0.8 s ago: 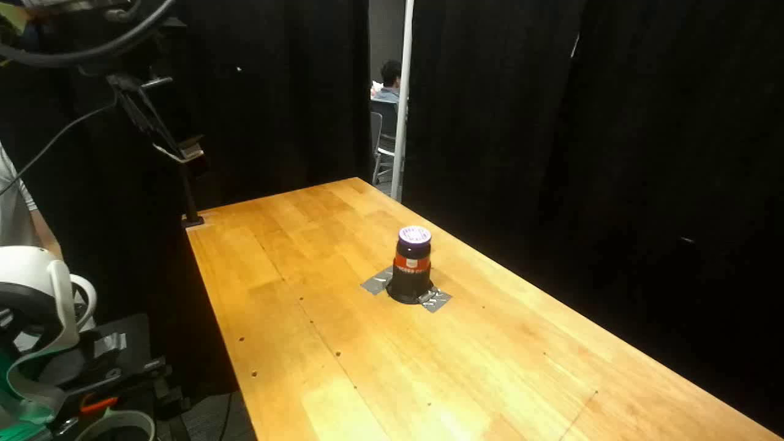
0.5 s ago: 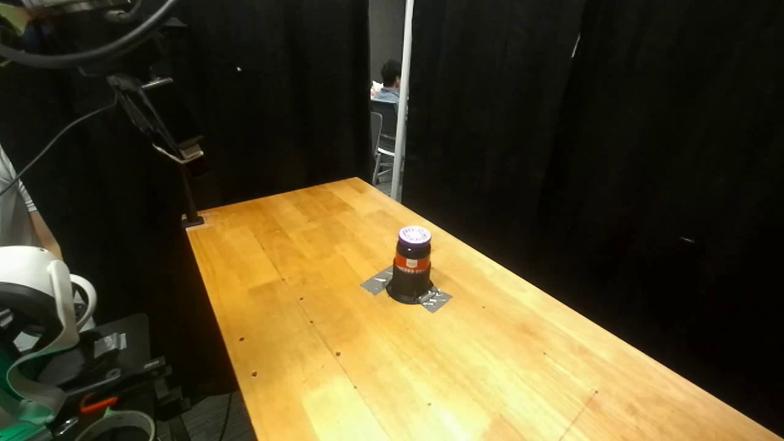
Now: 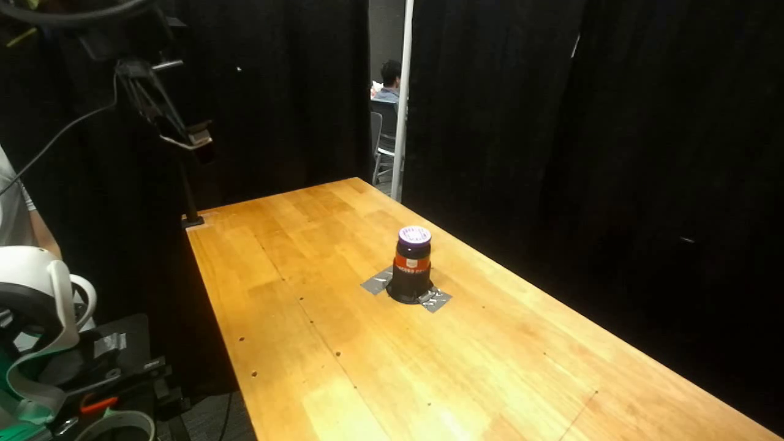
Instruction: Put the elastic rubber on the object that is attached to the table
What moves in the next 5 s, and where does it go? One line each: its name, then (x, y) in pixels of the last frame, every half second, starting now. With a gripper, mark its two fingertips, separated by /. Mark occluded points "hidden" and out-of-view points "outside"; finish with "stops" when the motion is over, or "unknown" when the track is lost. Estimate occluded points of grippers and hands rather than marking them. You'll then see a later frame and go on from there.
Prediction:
thin rubber band: (186, 140) (265, 157) (343, 175) (418, 193) (429, 215) (427, 231) (423, 239) (412, 242) (401, 246) stops
gripper: (214, 160)/(186, 149) (301, 140)/(266, 134) (385, 167)/(348, 161) (437, 208)/(403, 202) (446, 230)/(415, 220) (438, 247)/(410, 232) (440, 255)/(412, 239) (418, 253)/(391, 231) (396, 264)/(370, 237) (386, 268)/(368, 251) (374, 250)/(371, 249)

